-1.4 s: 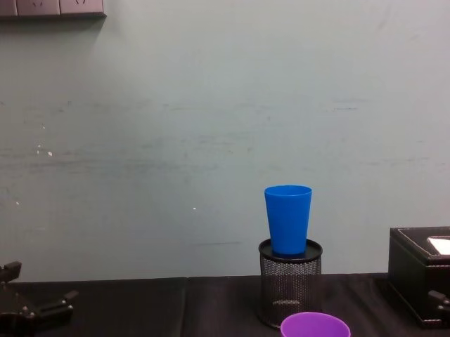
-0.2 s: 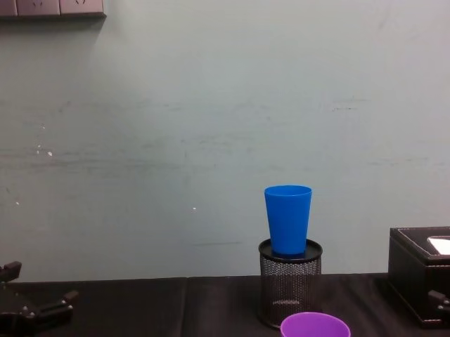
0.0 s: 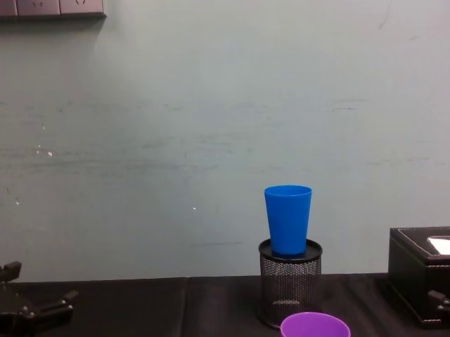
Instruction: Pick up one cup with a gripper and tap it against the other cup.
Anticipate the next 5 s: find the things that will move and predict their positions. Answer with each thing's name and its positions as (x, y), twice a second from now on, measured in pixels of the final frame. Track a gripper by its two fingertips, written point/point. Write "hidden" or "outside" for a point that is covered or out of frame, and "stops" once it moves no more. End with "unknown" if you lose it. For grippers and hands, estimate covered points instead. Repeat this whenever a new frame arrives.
robot's right gripper: (433, 299)/outside (433, 299)/outside (433, 299)/outside (433, 299)/outside (433, 299)/outside (433, 299)/outside (424, 274)/outside outside/(411, 300) outside/(386, 329) outside outside/(337, 330)

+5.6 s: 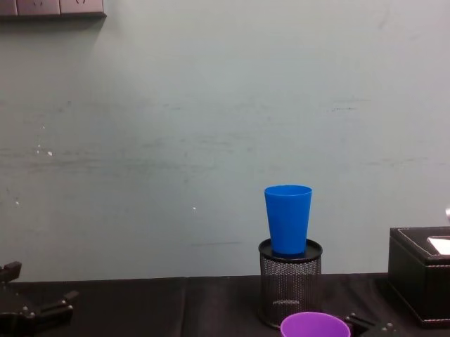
purple plastic cup: (314, 336) (314, 336) (315, 336) (315, 325) (310, 276) (307, 260) stops
robot's right gripper: outside/(321, 323) outside/(317, 321) outside/(313, 325) (287, 331)/(312, 303) (280, 254)/(304, 235) (277, 243)/(300, 223) stops

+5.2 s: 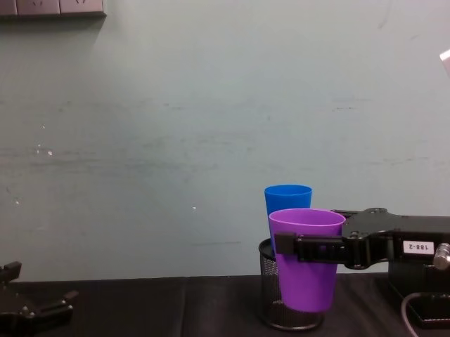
purple plastic cup: (307, 259) (307, 259) (307, 260) (300, 251) (294, 243) (290, 236) (289, 232) (288, 228) (287, 224) (285, 221) (284, 221)
robot's right gripper: (277, 243)/(301, 223) (277, 243)/(301, 223) (277, 244)/(300, 224) (273, 235)/(298, 217) (264, 225)/(289, 209) (264, 226)/(290, 212) (265, 221)/(290, 208) (264, 213)/(290, 201) (262, 211)/(288, 199) (260, 207)/(285, 195) (260, 207)/(285, 196)

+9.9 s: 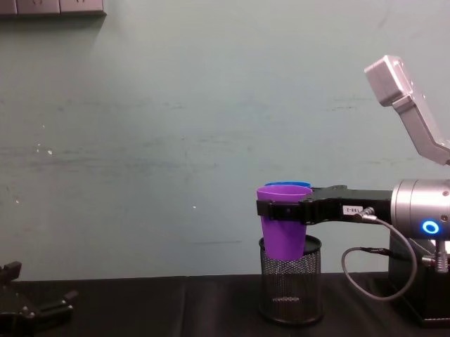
purple plastic cup: (284, 221) (285, 222) (290, 226) (302, 249) (316, 286) (315, 321) (315, 336) (316, 336) stops
robot's right gripper: (260, 208)/(285, 196) (261, 208)/(286, 197) (263, 207)/(287, 195) (274, 235)/(299, 216) (287, 277)/(310, 253) (287, 319)/(310, 289) outside/(309, 312) outside/(312, 319) outside/(313, 319) outside/(317, 314) (287, 331)/(319, 290)

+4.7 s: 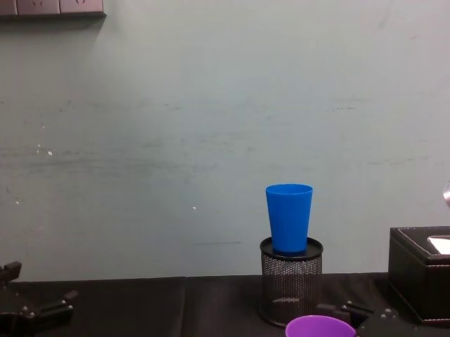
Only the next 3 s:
robot's right gripper: outside/(317, 314) (294, 287)/(329, 255) (353, 259)/(402, 238) (398, 293)/outside stops

